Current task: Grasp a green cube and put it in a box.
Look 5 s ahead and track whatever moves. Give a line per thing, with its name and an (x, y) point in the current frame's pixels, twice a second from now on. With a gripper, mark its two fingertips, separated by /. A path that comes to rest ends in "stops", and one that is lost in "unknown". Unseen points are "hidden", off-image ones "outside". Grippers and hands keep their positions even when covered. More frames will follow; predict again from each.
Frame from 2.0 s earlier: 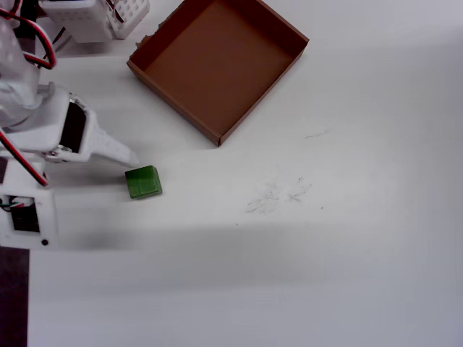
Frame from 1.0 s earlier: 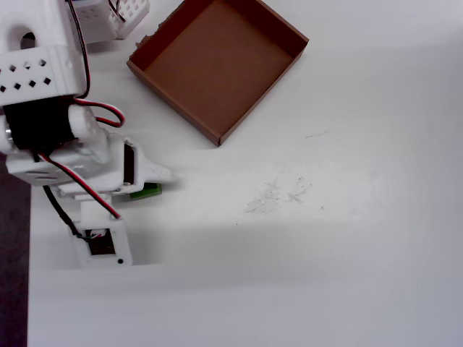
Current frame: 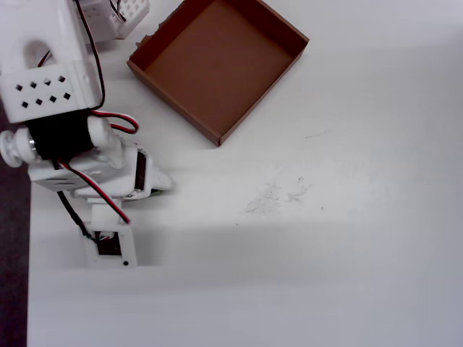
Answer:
green cube: (143, 182) (145, 183) (145, 184) (150, 171) (159, 151) hidden hidden hidden hidden hidden hidden
gripper: (129, 194)/(150, 201) (132, 193)/(148, 199) (133, 195)/(140, 198) (127, 189)/(134, 193) (147, 136)/(156, 139) (192, 91)/(202, 92) (200, 81)/(208, 81) (199, 88)/(207, 87) (198, 89)/(218, 90) (197, 89)/(233, 91) (190, 87)/(230, 91)

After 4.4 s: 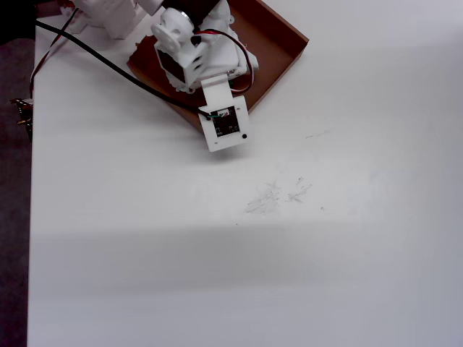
gripper: (196, 89)/(231, 90) (192, 87)/(231, 90) (157, 105)/(197, 115) (71, 126)/(74, 129) (75, 103)/(75, 103) (90, 94)/(90, 94) (92, 94)/(92, 94) (94, 95)/(94, 95) (95, 96)/(95, 96) (96, 96)/(103, 98) (96, 97)/(109, 100)

